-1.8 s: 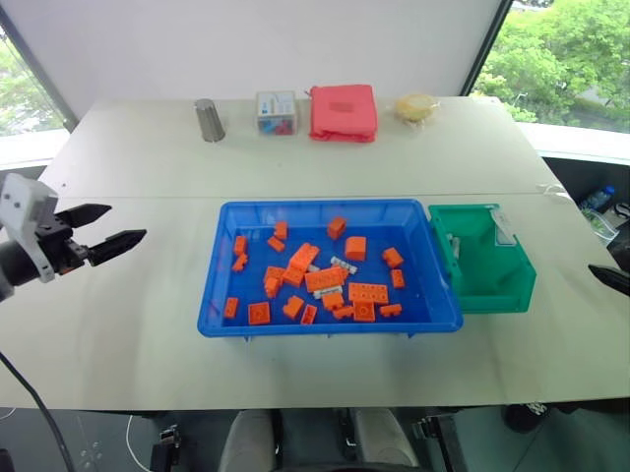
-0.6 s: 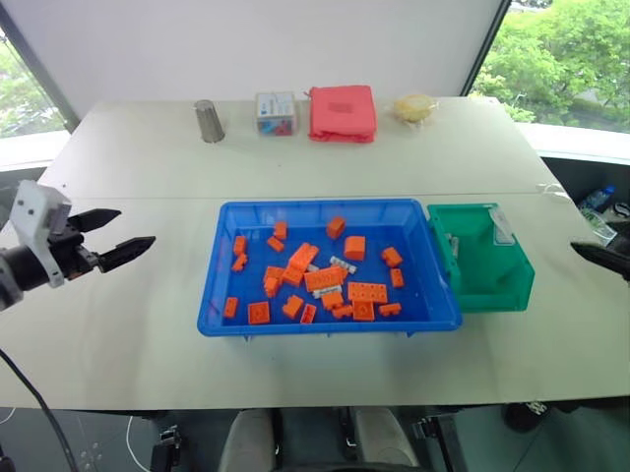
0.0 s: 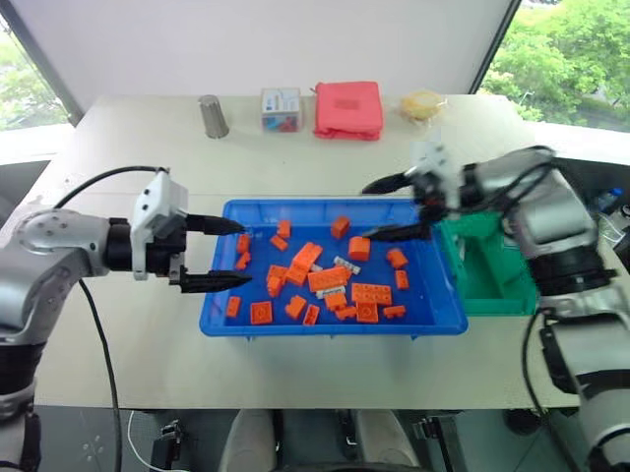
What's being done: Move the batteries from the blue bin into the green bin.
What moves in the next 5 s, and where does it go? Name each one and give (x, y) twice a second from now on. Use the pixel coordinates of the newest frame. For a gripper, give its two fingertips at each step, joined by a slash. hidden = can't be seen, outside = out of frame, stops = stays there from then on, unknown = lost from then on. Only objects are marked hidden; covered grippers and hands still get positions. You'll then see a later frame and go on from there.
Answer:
gray battery: (312, 266) (311, 264) (307, 264) (303, 264) (302, 264) (298, 266) (298, 266) (298, 266) (298, 266) (379, 225) (452, 237)
long orange brick: (306, 258) (305, 254) (301, 254) (297, 255) (293, 252) (275, 249) (275, 249) (275, 249) (275, 249) (281, 248) (283, 248)
left gripper: (245, 229)/(253, 278) (250, 245)/(258, 294) (239, 238)/(251, 284) (227, 231)/(243, 274) (228, 228)/(245, 271) (230, 225)/(247, 267) (231, 229)/(248, 271) (238, 230)/(253, 274) (246, 232)/(257, 277) (249, 231)/(261, 275) (258, 227)/(269, 269)
right gripper: (360, 192)/(360, 236) (308, 227)/(321, 267) (299, 228)/(312, 267) (289, 228)/(302, 267) (291, 241)/(297, 260) (277, 247)/(276, 254) (290, 226)/(293, 232) (293, 242)/(294, 250) (296, 258)/(295, 267) (379, 222)/(377, 231) (469, 203)/(451, 219)

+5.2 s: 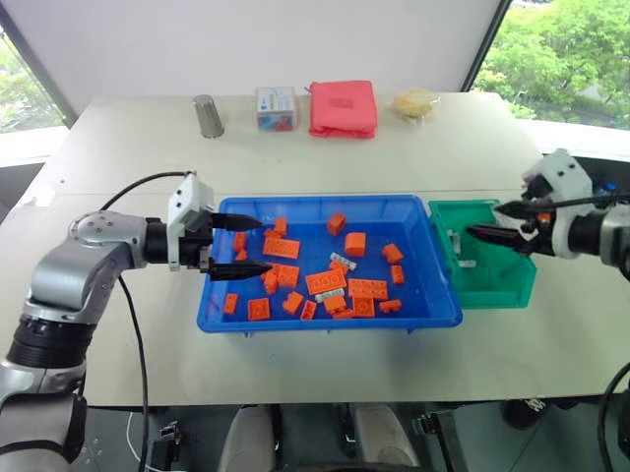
gray battery: (330, 294) (334, 296) (333, 296) (331, 296) (333, 293) (334, 297) (334, 287) (486, 217) (482, 261) hidden hidden
small orange brick: (335, 304) (340, 306) (338, 306) (338, 306) (346, 305) (377, 312) stops
square orange brick: (363, 307) (368, 309) (366, 308) (366, 308) (370, 308) (407, 311) stops
left gripper: (263, 224)/(273, 266) (263, 227)/(272, 270) (258, 234)/(268, 280) (253, 223)/(265, 268) (254, 220)/(266, 265) (252, 217)/(265, 262) (254, 218)/(265, 263) (266, 216)/(277, 259) (268, 216)/(278, 260) (260, 216)/(272, 260) (260, 217)/(272, 261)
right gripper: (493, 207)/(466, 229) (350, 244)/(352, 281) (320, 289)/(321, 304) (323, 290)/(322, 301) (325, 288)/(325, 299) (331, 291)/(330, 303) (330, 282)/(330, 292) (487, 214)/(481, 223) (409, 185)/(390, 213) (369, 236)/(353, 264) (357, 252)/(348, 273)

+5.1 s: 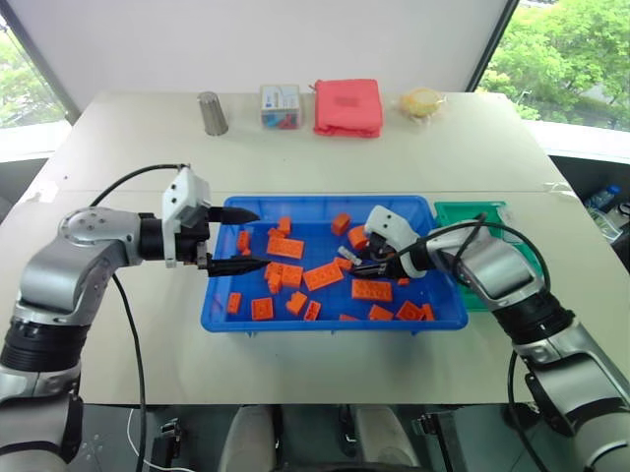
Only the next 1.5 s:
gray battery: (349, 256) (348, 256) (377, 232) (423, 195)
right gripper: (356, 253)/(348, 272) (355, 254)/(349, 268) (383, 231)/(378, 239) (428, 195)/(423, 204)

